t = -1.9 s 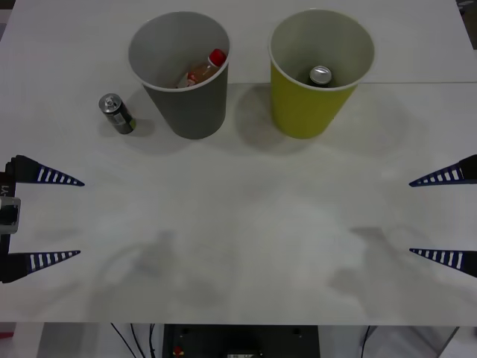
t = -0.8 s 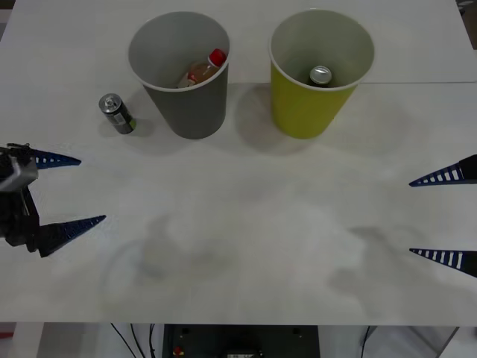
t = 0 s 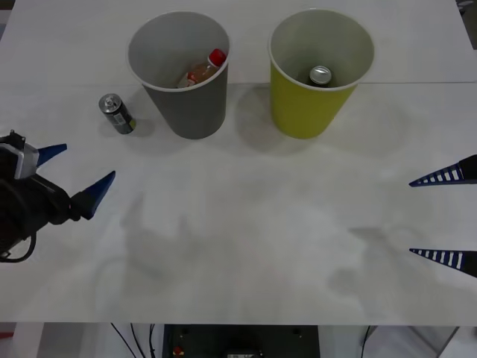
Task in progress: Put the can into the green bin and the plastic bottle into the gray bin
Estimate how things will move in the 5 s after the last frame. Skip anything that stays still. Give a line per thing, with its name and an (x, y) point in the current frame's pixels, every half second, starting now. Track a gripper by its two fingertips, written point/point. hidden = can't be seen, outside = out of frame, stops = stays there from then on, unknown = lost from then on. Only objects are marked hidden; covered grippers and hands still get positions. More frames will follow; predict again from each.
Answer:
black can with yellow-green mark: (117, 114) (117, 114) (117, 114) (117, 114) (117, 114) (117, 114) (117, 114) (119, 113) (120, 115) (120, 127) (120, 141)
robot's left gripper: (110, 175)/(65, 150) (111, 165)/(66, 150) (109, 155)/(64, 147) (123, 146)/(81, 138) (131, 131)/(90, 123) (133, 120)/(92, 113) (140, 116)/(100, 110) (126, 114)/(114, 112) (121, 114)/(119, 114) (121, 131)/(119, 131) (117, 155)/(116, 155)

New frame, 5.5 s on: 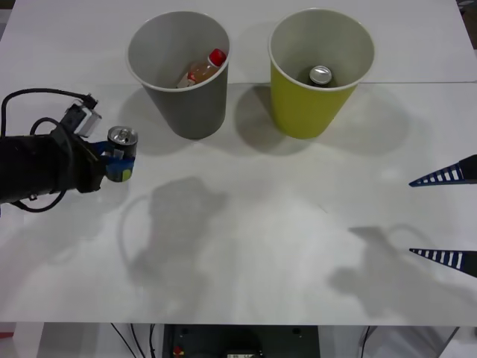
black can with yellow-green mark: (121, 154) (134, 134) (155, 91) (185, 44) (225, 34) (264, 26) (301, 20) (338, 15) (324, 67) hidden hidden
robot's left gripper: (126, 156)/(124, 155) (138, 139)/(137, 137) (148, 103)/(147, 101) (185, 48)/(184, 47) (227, 28)/(226, 26) (262, 28)/(260, 27) outside (352, 4)/(351, 2) (357, 20)/outside (297, 12)/outside (210, 30)/outside

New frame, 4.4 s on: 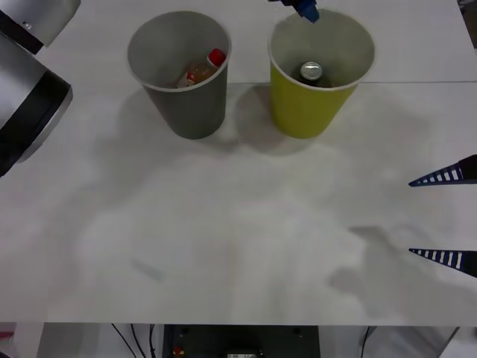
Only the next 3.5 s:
robot's left gripper: (313, 10)/outside (231, 24)/outside (142, 65)/(127, 12) (94, 138)/(86, 82) (77, 184)/(73, 128) (77, 233)/(76, 174) (78, 253)/(78, 193) (81, 261)/(82, 202)

